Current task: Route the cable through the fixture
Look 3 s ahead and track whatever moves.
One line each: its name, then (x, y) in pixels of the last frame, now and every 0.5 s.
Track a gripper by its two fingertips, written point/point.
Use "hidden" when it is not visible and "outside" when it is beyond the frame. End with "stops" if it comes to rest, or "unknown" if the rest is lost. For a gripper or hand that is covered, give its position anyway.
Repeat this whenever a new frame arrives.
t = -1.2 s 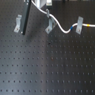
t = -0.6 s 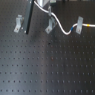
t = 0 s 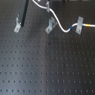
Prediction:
white cable: (60, 25) (60, 26) (59, 26) (59, 27) (60, 27) (60, 29) (60, 30)
robot gripper: (48, 12)/(49, 9) (48, 14)/(49, 12) (47, 15)/(48, 13) (48, 16)/(49, 13) (48, 16)/(49, 14) (48, 18)/(50, 16) (49, 20)/(50, 18)

